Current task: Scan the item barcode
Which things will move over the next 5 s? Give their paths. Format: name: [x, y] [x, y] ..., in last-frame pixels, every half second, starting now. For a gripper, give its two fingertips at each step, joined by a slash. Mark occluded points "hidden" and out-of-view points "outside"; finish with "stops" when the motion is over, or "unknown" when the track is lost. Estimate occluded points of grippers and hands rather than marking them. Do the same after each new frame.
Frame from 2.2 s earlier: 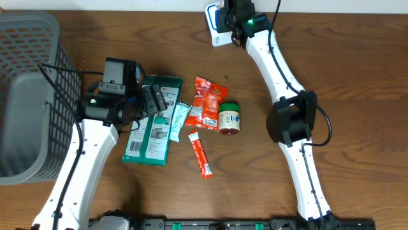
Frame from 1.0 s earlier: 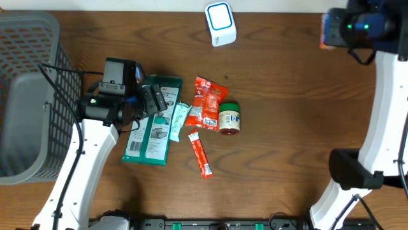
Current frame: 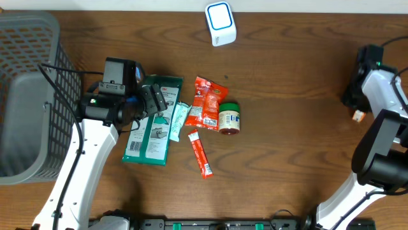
small orange box: [361, 112] [360, 119] [355, 117] [352, 116] [352, 116] [350, 115] [342, 110] [337, 106] [345, 109] [350, 110] [350, 110]
robot's right gripper: [363, 109]/[365, 110] [355, 112]/[365, 117] [346, 110]/[358, 116] [349, 99]/[365, 107] [344, 107]/[363, 115] [338, 109]/[356, 118] [328, 102]/[345, 111] [321, 99]/[330, 104] [324, 102]/[336, 108] [320, 105]/[336, 113] [252, 94]/[282, 93]

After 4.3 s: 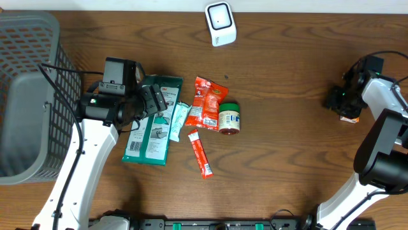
jar with green lid: [229, 119] [229, 119] [229, 119] [230, 120] [232, 122] [236, 125] [240, 127] [239, 126] [235, 125] stops
robot's right gripper: [324, 106]/[338, 113] [294, 88]/[313, 92] [219, 110]/[244, 107] [220, 99]/[247, 101] [219, 108]/[244, 109] [225, 117]/[244, 117] [232, 119]/[260, 120] [235, 114]/[264, 119] [235, 104]/[262, 112] [221, 118]/[246, 110] [219, 121]/[242, 109]

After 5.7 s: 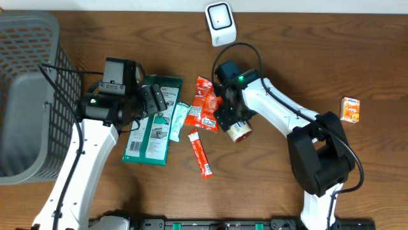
jar with green lid: [237, 127] [241, 129] [245, 116] [246, 106] [247, 105] [248, 109] [249, 113] stops
robot's right gripper: [222, 127]/[243, 116] [229, 129]/[245, 121] [233, 112]/[251, 106] [239, 98]/[257, 96] [239, 100]/[257, 98] [239, 110]/[261, 107] [246, 112]/[271, 108] [246, 109]/[275, 108] [237, 107]/[268, 104] [236, 110]/[265, 107] [238, 118]/[264, 117]

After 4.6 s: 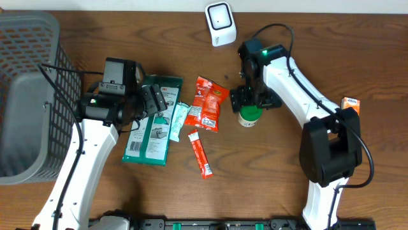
jar with green lid: [249, 114] [249, 114] [251, 114] [255, 112] [254, 112] [254, 112] [254, 112] [253, 112] [253, 99] hidden hidden
robot's right gripper: [237, 111]/[266, 109] [239, 118]/[263, 118] [241, 120]/[260, 117] [244, 121]/[271, 111] [242, 113]/[269, 111] [241, 115]/[267, 114] [241, 117]/[265, 115] [243, 117]/[262, 115] [243, 102]/[262, 99] [239, 50]/[261, 46] [221, 9]/[241, 7]

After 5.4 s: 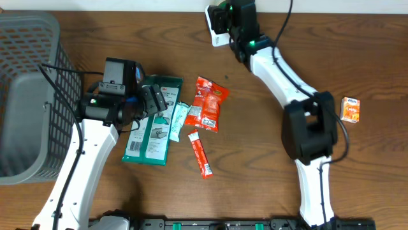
jar with green lid: [222, 11] [219, 15] [229, 13] [286, 66] [322, 102] [326, 109] [327, 114] [328, 114] [328, 114] [329, 114] [332, 114]
robot's right gripper: [213, 7]/[231, 4] [213, 7]/[231, 4] [223, 16]/[242, 12] [285, 75]/[307, 71] [311, 102]/[331, 104] [317, 113]/[335, 117] [313, 111]/[341, 117] [320, 100]/[352, 107] [306, 92]/[311, 93] [305, 108]/[305, 108] [318, 114]/[320, 114]

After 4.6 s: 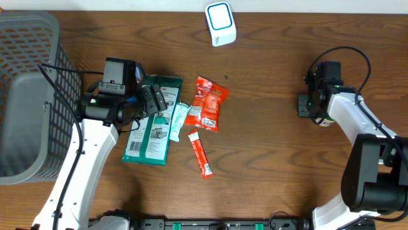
jar with green lid: [330, 114] [333, 114] [335, 114] [339, 114] stops
robot's left gripper: [136, 110]/[162, 99] [136, 110]/[162, 99] [136, 110]/[162, 99] [136, 110]/[162, 99] [136, 110]/[162, 99] [138, 94]/[164, 83] [181, 97]/[182, 97] [189, 105]/[190, 105] [194, 111]/[195, 111] stops
robot's right gripper: [308, 110]/[309, 110] [319, 114]/[321, 114] [323, 118]/[325, 118] [249, 97]/[267, 94] [218, 98]/[238, 98] [219, 96]/[240, 99] [224, 95]/[242, 99] [220, 101]/[236, 105] [218, 102]/[233, 108] [207, 102]/[221, 105] [202, 104]/[215, 106]

